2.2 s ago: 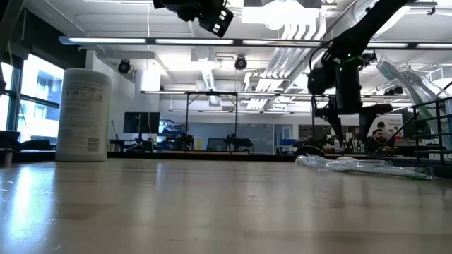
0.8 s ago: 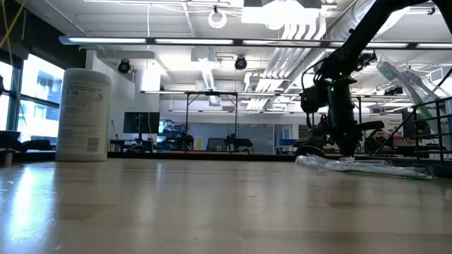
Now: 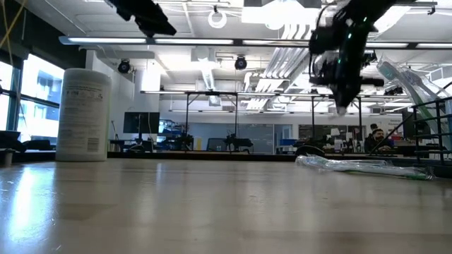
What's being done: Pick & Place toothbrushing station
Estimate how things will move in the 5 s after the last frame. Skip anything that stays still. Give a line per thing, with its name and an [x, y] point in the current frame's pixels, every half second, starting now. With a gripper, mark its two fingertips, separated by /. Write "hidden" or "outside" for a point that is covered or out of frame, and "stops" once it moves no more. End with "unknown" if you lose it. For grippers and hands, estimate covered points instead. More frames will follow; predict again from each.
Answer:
pink wrapped toothbrush: [342, 107] [333, 56] [310, 43] [284, 33] [259, 26] [253, 18] [248, 8] [233, 9] [218, 11] [219, 8] [221, 5]
robot's left gripper: [175, 32]/[167, 21] [183, 39]/[174, 26] [189, 56]/[180, 46] [201, 25]/[192, 30] [225, 7]/[221, 19] [243, 13]/[240, 26] [245, 27]/[242, 38] [240, 41]/[239, 43] [225, 35]/[225, 36] [233, 4]/[232, 3] [241, 1]/[240, 0]
robot's right gripper: [339, 113]/[339, 113] [329, 59]/[329, 60] [309, 27]/[309, 27] [286, 32]/[286, 32] [270, 18]/[270, 18] [267, 8]/[267, 8] outside outside outside/[277, 15] outside outside

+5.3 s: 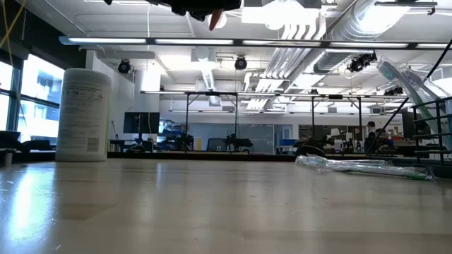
pink wrapped toothbrush: [222, 4] [224, 5] [240, 5] [305, 3] [350, 3] [393, 6] [435, 8] [417, 8] [435, 37] [443, 37] [440, 37]
robot's left gripper: [240, 3]/[240, 2] [239, 6]/[238, 4] [239, 9]/[235, 3] [230, 39]/[224, 34] [215, 62]/[207, 58] [213, 65]/[204, 61] [213, 65]/[204, 61] [208, 71]/[198, 67] [207, 72]/[198, 68] [211, 68]/[202, 64] [215, 62]/[206, 58]
robot's right gripper: outside outside outside outside outside outside outside outside [417, 36]/[417, 36] [432, 38]/[432, 39] [414, 22]/[414, 23]

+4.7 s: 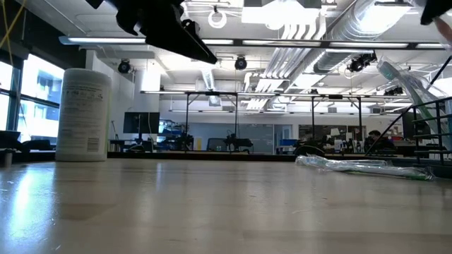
pink wrapped toothbrush: [443, 29] [437, 43] [434, 57] [438, 75] [443, 90] [448, 92] [449, 91] [448, 92] stops
robot's left gripper: [215, 62]/[206, 59] [212, 66]/[202, 63] [209, 70]/[199, 66] [211, 68]/[201, 64] [211, 68]/[201, 64] [211, 68]/[201, 64] [211, 68]/[201, 64] [211, 67]/[201, 64] [211, 67]/[200, 64] [208, 72]/[200, 70] [198, 81]/[190, 82]
robot's right gripper: [424, 24]/[424, 24] [410, 24]/[410, 25] [416, 48]/[416, 48] [420, 72]/[420, 72] [422, 84]/[423, 85] [434, 90]/[437, 92] [445, 92]/[451, 95] [446, 49]/[451, 55] [396, 12]/[397, 13] outside [300, 19]/[300, 19]

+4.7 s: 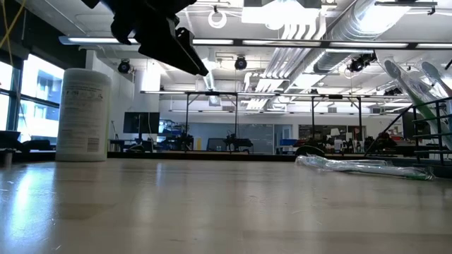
green wrapped toothbrush: [338, 163] [338, 163] [338, 163] [338, 163] [338, 163] [338, 163] [337, 163] [332, 161] [304, 68] [358, 29] [395, 19]
robot's left gripper: [206, 74]/[197, 73] [190, 85]/[183, 87] [176, 96]/[168, 98] stops
robot's right gripper: outside [289, 54]/[291, 55] [291, 108]/[301, 109] [302, 138]/[310, 137] [307, 150]/[314, 148] [306, 157]/[314, 154] [307, 167]/[314, 166] [303, 159]/[304, 159] [277, 58]/[278, 59] [329, 2]/[329, 2] outside

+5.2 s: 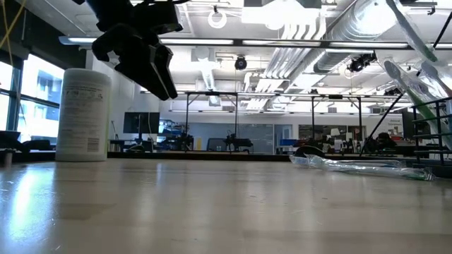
green wrapped toothbrush: [405, 23] [403, 47] [401, 64] [403, 74] [410, 79] [417, 83] [419, 85] [422, 87] [420, 83] [429, 98] [434, 103]
robot's right gripper: outside [370, 22]/[371, 22] [369, 33]/[369, 33] [369, 48]/[370, 48] [383, 60]/[383, 60] [388, 62]/[389, 63] [386, 61]/[389, 62] [387, 63]/[395, 65] [380, 35]/[384, 39] [380, 16]/[381, 20] outside

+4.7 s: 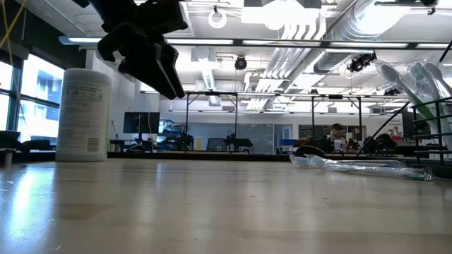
pale wrapped toothbrush: [346, 164] [346, 164] [346, 164] [346, 164] [346, 164] [346, 164] [346, 164] [343, 164] [330, 100] [320, 52] hidden
robot's right gripper: outside outside [306, 38]/[311, 44] [308, 101]/[315, 102] [319, 136]/[325, 135] [326, 156]/[332, 154] [326, 172]/[331, 169] [325, 170]/[326, 170] [293, 109]/[293, 109] [314, 10]/[314, 10] outside

